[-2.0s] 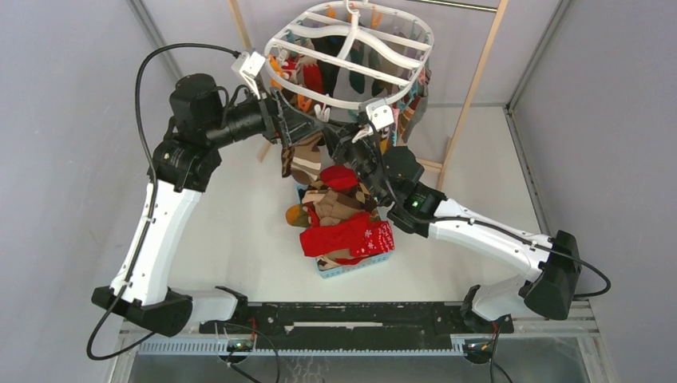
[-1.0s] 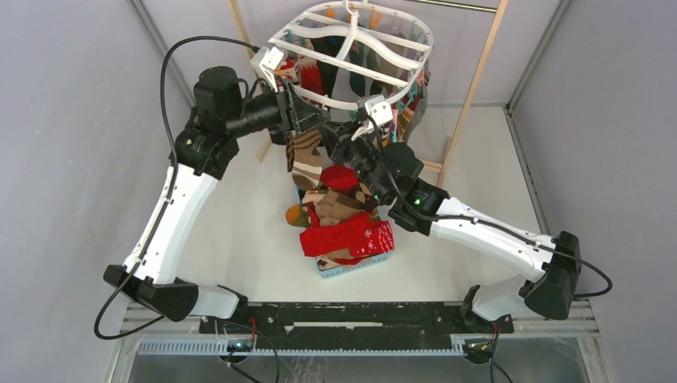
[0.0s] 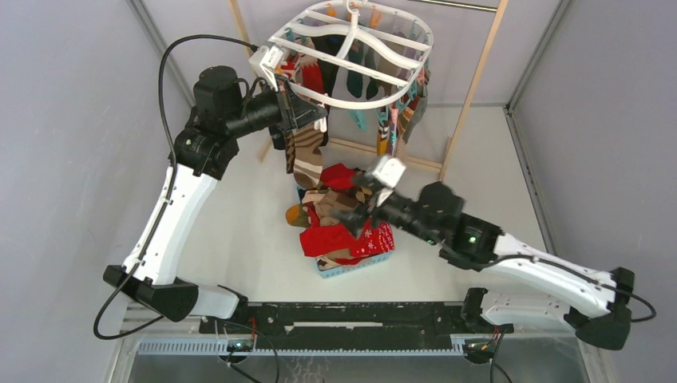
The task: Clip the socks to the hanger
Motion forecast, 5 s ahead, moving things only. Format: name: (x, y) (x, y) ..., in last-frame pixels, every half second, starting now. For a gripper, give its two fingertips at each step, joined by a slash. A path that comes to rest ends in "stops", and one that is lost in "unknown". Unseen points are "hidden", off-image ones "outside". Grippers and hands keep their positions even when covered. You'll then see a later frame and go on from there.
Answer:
plain red sock with white pompom: (336, 235) (336, 235) (336, 235) (343, 234) (351, 233) (351, 238) (343, 241) (339, 244) stops
robot's right gripper: (328, 210)/(347, 181) (308, 268)/(311, 243) (308, 261)/(309, 247) (306, 241)/(306, 241) (330, 215)/(330, 215) (333, 224)/(333, 224) (344, 212)/(345, 212) (350, 216)/(358, 215) (339, 208)/(352, 204) (333, 209)/(342, 207) (333, 211)/(340, 210)

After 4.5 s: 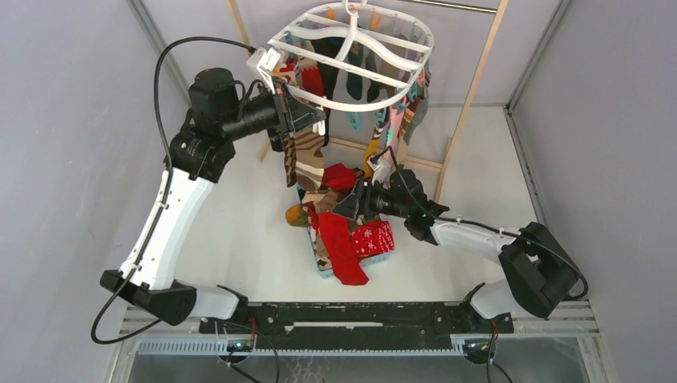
plain red sock with white pompom: (340, 245) (339, 246) (337, 246) (338, 245) (338, 228) (332, 185) (331, 177) (330, 169) stops
white clothes clip: (319, 126) (319, 126) (319, 126) (320, 126) (323, 126) (330, 128) stops
teal clothes clip: (354, 121) (353, 121) (354, 121) (355, 121) (359, 122) (367, 123) stops
robot's left gripper: (324, 114)/(324, 114) (324, 114)/(324, 114) (324, 114)/(324, 114) (324, 114)/(324, 114) (328, 115)/(328, 115) (334, 117)/(334, 117) stops
robot's right gripper: (333, 209)/(342, 207) (333, 211)/(339, 211) (330, 213)/(334, 213) (332, 214)/(332, 214) (337, 201)/(337, 201) (338, 163)/(338, 163) (337, 146)/(337, 146) (338, 139)/(338, 139) (340, 135)/(340, 135) stops

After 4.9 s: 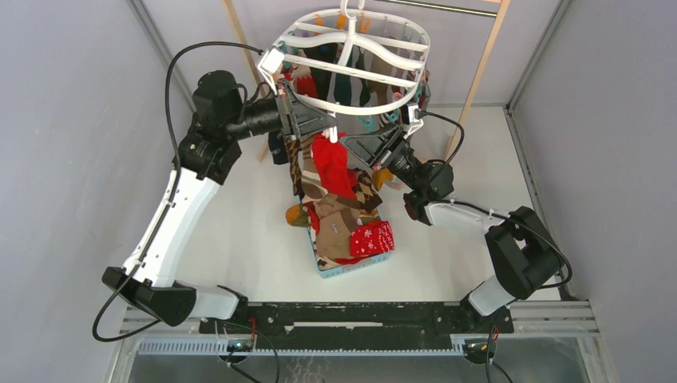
plain red sock with white pompom: (332, 166) (342, 166) (340, 163) (336, 158) (335, 156) (330, 158) (320, 160) (318, 162) (318, 162) (327, 149) (342, 130)
white clothes clip: (332, 131) (332, 130) (332, 127) (337, 118) (340, 114) (335, 115) (329, 114) (326, 116) (326, 116) (330, 114) (336, 111)
teal clothes clip: (368, 124) (366, 122) (365, 120) (370, 115) (372, 113) (374, 114) (373, 115) (367, 116) (363, 115) (360, 114) (357, 114)
robot's left gripper: (336, 121)/(336, 121) (336, 121)/(336, 121) (335, 119)/(337, 121) (332, 120)/(339, 125) (322, 141)/(335, 148) (326, 148)/(326, 148) (318, 150)/(318, 150) (316, 151)/(316, 151) (316, 151)/(316, 151) (315, 151)/(315, 151) (298, 140)/(314, 147)
robot's right gripper: (341, 135)/(341, 135) (343, 129)/(343, 129) (343, 128)/(343, 128) (343, 124)/(343, 124) (343, 124)/(343, 124) (349, 135)/(347, 132) (372, 146)/(381, 141) (366, 132)/(377, 127) (358, 120)/(370, 114) (354, 122)/(362, 118) (354, 123)/(356, 122)

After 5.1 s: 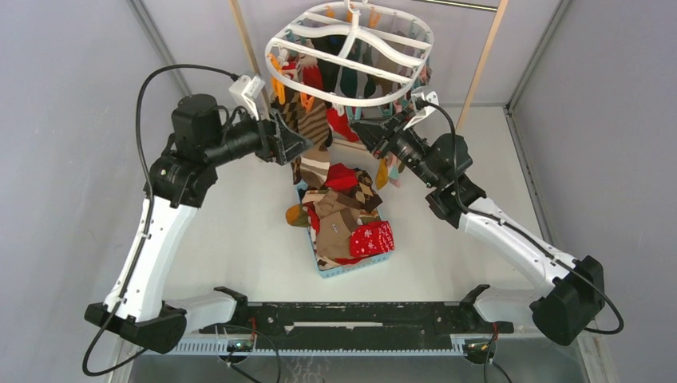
plain red sock with white pompom: (342, 123) (330, 130) (317, 137) (307, 143) (314, 133) (310, 143) stops
teal clothes clip: (355, 114) (347, 115) (338, 116) (331, 117) (327, 120) stops
robot's left gripper: (294, 134)/(312, 142) (308, 119)/(326, 128) (324, 111)/(338, 115) (329, 110)/(338, 112) (332, 108)/(332, 108) stops
robot's right gripper: (351, 122)/(353, 121) (330, 123)/(331, 122) (328, 125)/(329, 124) (325, 123)/(327, 122) (321, 147)/(335, 138) (310, 213)/(325, 199) (338, 238)/(355, 234) (346, 225)/(359, 228) (345, 226)/(354, 229) stops

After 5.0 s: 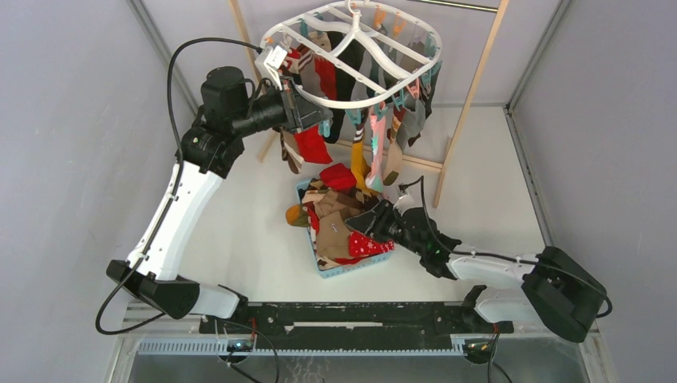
tan sock: (335, 233) (335, 232) (335, 232) (334, 232) (334, 232) (335, 222) (323, 210) (332, 217) (329, 212) (324, 208) (325, 205)
robot's right gripper: (346, 221)/(352, 225) (350, 229)/(356, 233) (347, 225)/(352, 229) (347, 212)/(351, 214) (344, 222)/(348, 224) (345, 201)/(345, 201) (319, 185)/(319, 185) (330, 173)/(330, 173) (336, 160)/(336, 160) (325, 156)/(325, 156) (325, 153)/(325, 153)

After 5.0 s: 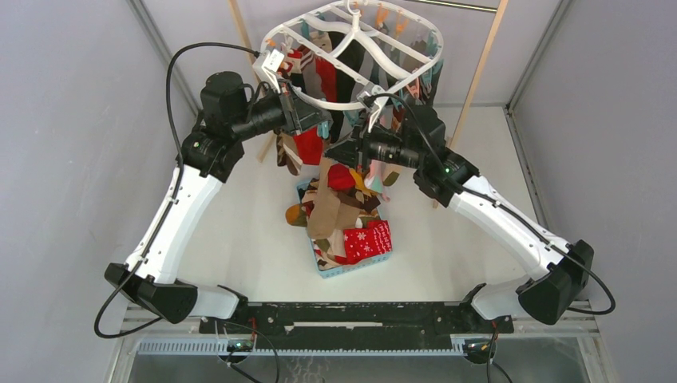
tan sock: (325, 205) (324, 204) (329, 197) (333, 191) stops
robot's right gripper: (324, 152)/(324, 152) (321, 151)/(321, 151) (326, 143)/(326, 143) (327, 140)/(327, 140) (336, 159)/(336, 159) (333, 158)/(333, 158) (339, 148)/(339, 148) (338, 147)/(338, 147) (336, 144)/(336, 144) (332, 136)/(332, 136) (337, 128)/(337, 128)

